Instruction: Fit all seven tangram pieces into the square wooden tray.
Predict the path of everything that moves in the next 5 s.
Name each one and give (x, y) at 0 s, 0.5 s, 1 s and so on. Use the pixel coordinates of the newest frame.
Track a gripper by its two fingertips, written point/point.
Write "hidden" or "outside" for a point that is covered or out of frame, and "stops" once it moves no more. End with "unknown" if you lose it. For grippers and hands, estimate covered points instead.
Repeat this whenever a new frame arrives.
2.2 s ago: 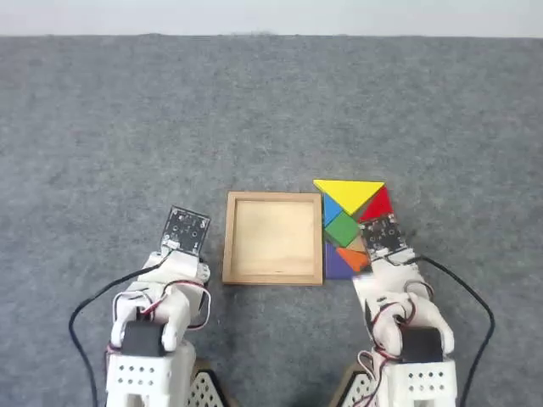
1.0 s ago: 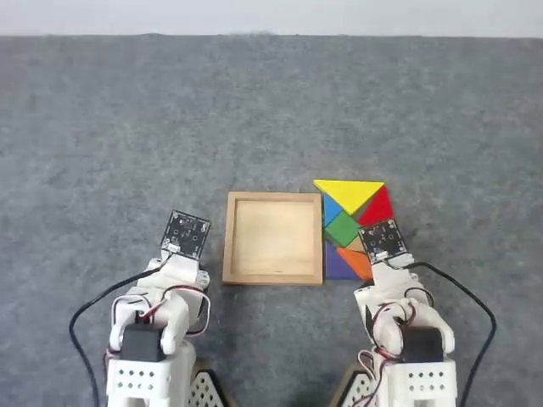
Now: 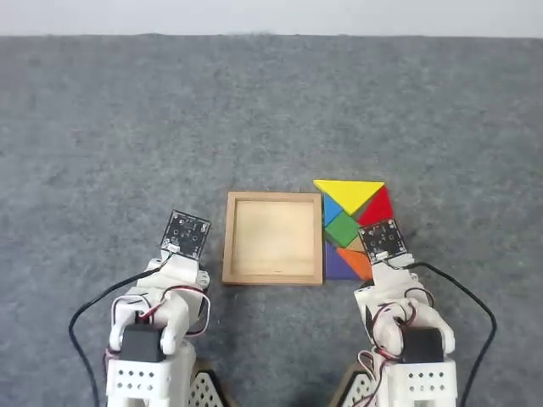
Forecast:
large red triangle: (379, 219) (379, 219) (379, 219) (379, 219) (379, 219) (379, 219) (382, 221) (393, 228) stops
large yellow triangle: (350, 193) (350, 193) (350, 193) (350, 193) (350, 193) (350, 193) (353, 182) stops
right gripper: (373, 293)/(382, 290) (373, 293)/(382, 290) (388, 285)/(397, 282) (394, 265)/(402, 262) (380, 237)/(388, 235) (361, 208)/(370, 207) (366, 203)/(374, 203) (381, 211)/(389, 211) (380, 207)/(389, 207) (377, 214)/(385, 213) (373, 221)/(381, 220)

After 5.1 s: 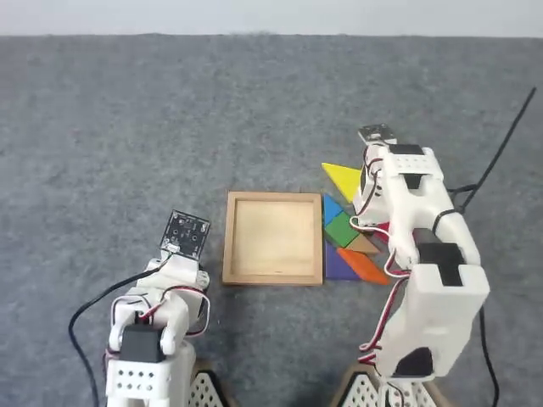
large red triangle: (394, 231) (402, 238) (414, 249) (414, 249) (414, 249) (414, 248) (415, 241) (383, 227) (334, 217) (309, 217) (285, 218)
right gripper: (372, 222)/(381, 220) (397, 220)/(406, 220) (429, 216)/(438, 218) (391, 236)/(416, 235) (390, 241)/(425, 242) (392, 242)/(429, 244) (395, 234)/(430, 237) (364, 223)/(398, 221) (317, 219)/(347, 207) (299, 226)/(317, 206) (280, 232)/(287, 204)

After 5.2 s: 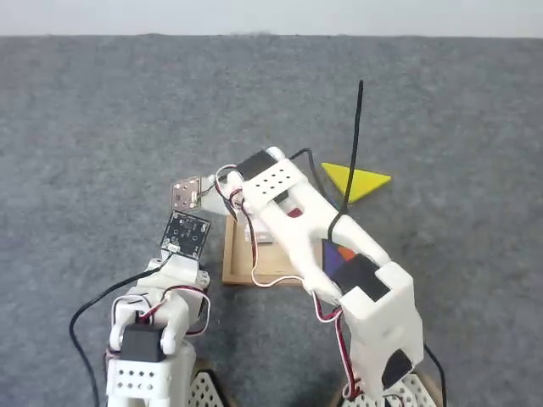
large yellow triangle: (354, 181) (354, 181) (354, 181) (354, 181) (354, 181) (354, 181) (354, 181) (354, 181) (354, 181) (354, 181) (367, 185)
right gripper: (271, 236)/(273, 203) (274, 226)/(281, 190) (289, 196)/(308, 175) (299, 243)/(310, 233) (293, 251)/(301, 244) (305, 230)/(313, 224) (336, 224)/(350, 214) (352, 209)/(371, 188) (352, 212)/(366, 170) (353, 205)/(365, 170) (358, 203)/(377, 174)

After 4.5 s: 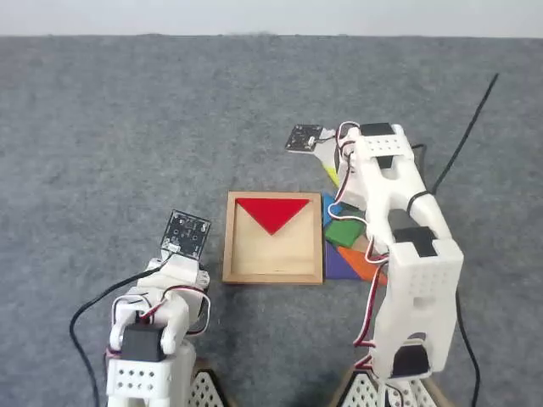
large yellow triangle: (354, 181) (367, 185) (385, 194) stops
right gripper: (353, 205)/(365, 170) (358, 203)/(377, 174) (372, 205)/(394, 179) (364, 200)/(394, 173) (364, 206)/(398, 180) (367, 208)/(398, 185) (366, 208)/(397, 185) (362, 208)/(396, 184) (359, 208)/(395, 183) (364, 209)/(396, 185) (377, 201)/(406, 180)

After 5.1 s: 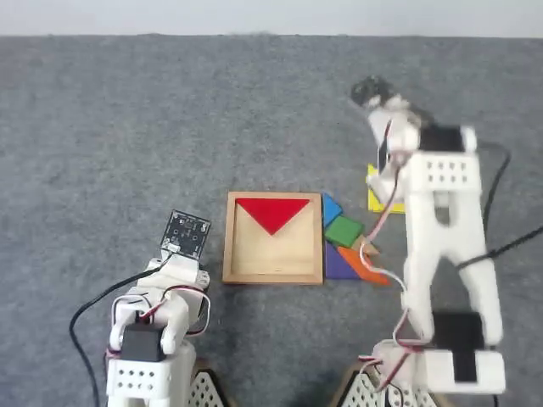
right gripper: (380, 198)/(409, 178) (367, 215)/(401, 188) (365, 212)/(399, 187) (367, 209)/(398, 187) (359, 203)/(388, 182) (329, 218)/(357, 196) (296, 251)/(324, 231) (280, 250)/(315, 237) (275, 251)/(311, 239) (279, 254)/(313, 241) (283, 258)/(315, 243)

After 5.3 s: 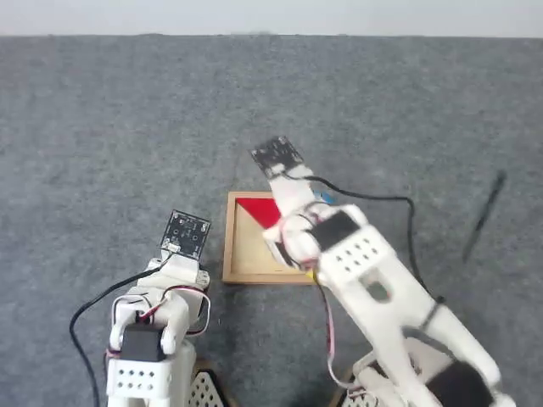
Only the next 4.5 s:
orange parallelogram: hidden hidden hidden hidden hidden hidden (363, 263) (325, 257) (287, 251) (262, 247)
right gripper: (286, 259)/(316, 244) (305, 282)/(313, 276) (301, 275)/(308, 269) (308, 268)/(317, 262) (343, 269)/(360, 259) (356, 269)/(377, 258) (352, 262)/(372, 252) (315, 258)/(333, 247) (278, 254)/(295, 241) (254, 252)/(271, 239)

